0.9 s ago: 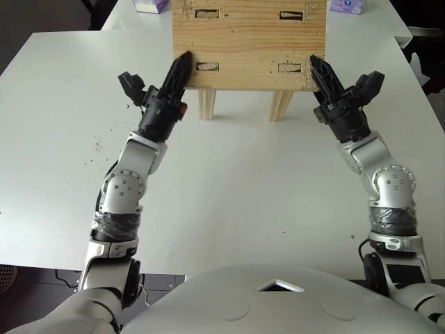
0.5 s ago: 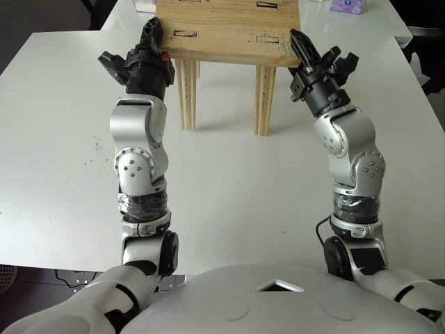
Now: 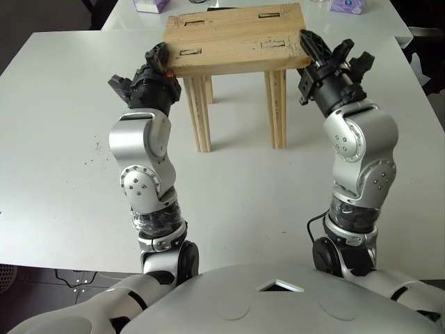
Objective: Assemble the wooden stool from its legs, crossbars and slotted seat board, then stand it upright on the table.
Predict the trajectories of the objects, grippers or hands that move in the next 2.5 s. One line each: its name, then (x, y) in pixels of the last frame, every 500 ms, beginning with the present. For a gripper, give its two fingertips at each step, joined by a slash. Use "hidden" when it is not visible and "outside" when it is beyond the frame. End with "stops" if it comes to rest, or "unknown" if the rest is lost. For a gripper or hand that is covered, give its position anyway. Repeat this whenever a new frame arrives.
left gripper: (164, 42)/(168, 56) (172, 41)/(174, 54) (146, 0)/(149, 8) (161, 89)/(140, 96) (161, 90)/(134, 96) (164, 88)/(137, 95)
right gripper: (302, 30)/(300, 44) (309, 38)/(308, 52) (363, 0)/(360, 0) (313, 73)/(336, 78) (300, 82)/(329, 85) (293, 83)/(321, 87)

